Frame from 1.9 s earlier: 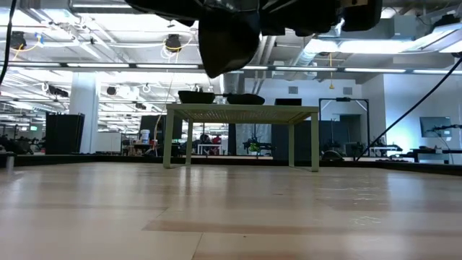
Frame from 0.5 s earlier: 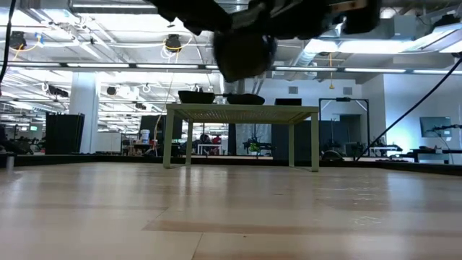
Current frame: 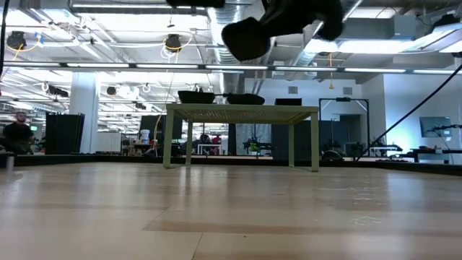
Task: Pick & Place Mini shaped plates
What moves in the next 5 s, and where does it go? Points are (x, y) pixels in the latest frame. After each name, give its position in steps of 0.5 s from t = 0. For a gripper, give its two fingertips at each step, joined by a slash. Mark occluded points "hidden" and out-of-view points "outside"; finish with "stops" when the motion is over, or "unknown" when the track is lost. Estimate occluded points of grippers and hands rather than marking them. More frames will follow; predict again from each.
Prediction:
black mini shaped plate: (246, 40) (248, 81) (245, 89) (244, 95) stops
robot's left gripper: (225, 9)/(226, 5) outside outside outside outside outside outside (128, 27)/(126, 22) (116, 37)/(113, 32) (117, 41)/(114, 36) (122, 57)/(118, 54)
robot's right gripper: (254, 37)/(254, 37) (247, 79)/(247, 79) (247, 97)/(245, 94) (250, 88)/(248, 84) (245, 82)/(243, 77) (248, 65)/(246, 60) (315, 20)/(314, 21) (350, 45)/(347, 47) (364, 55)/(360, 59) (361, 69)/(357, 72) (361, 69)/(357, 72)

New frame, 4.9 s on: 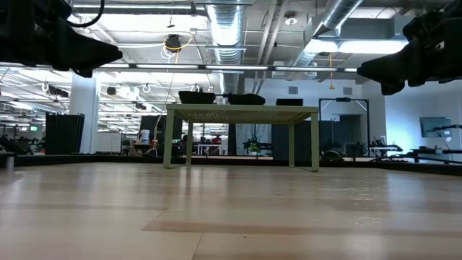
robot's left gripper: (121, 54)/(117, 50) (123, 66)/(119, 64) (123, 60)/(119, 57) (109, 49)/(101, 42) (96, 46)/(84, 39) stops

